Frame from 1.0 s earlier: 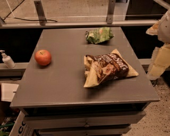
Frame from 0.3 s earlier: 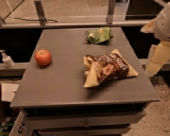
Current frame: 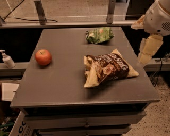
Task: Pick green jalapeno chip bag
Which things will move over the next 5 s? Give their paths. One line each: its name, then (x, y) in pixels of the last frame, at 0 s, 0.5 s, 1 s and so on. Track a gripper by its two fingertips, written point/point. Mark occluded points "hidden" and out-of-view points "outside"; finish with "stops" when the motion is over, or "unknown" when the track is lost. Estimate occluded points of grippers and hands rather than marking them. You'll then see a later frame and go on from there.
green jalapeno chip bag: (100, 35) (100, 35) (100, 35) (100, 35) (100, 35) (100, 35) (100, 35) (99, 35) (99, 36) (95, 36) (94, 37)
robot gripper: (140, 66)/(131, 27) (128, 53)/(126, 22) (124, 48)/(124, 20) (122, 49)/(124, 21) (120, 51)/(124, 25) (111, 46)/(119, 24) (102, 42)/(112, 24) (98, 42)/(105, 28) (97, 42)/(103, 30) (100, 39)/(101, 34) (101, 38)/(101, 35)

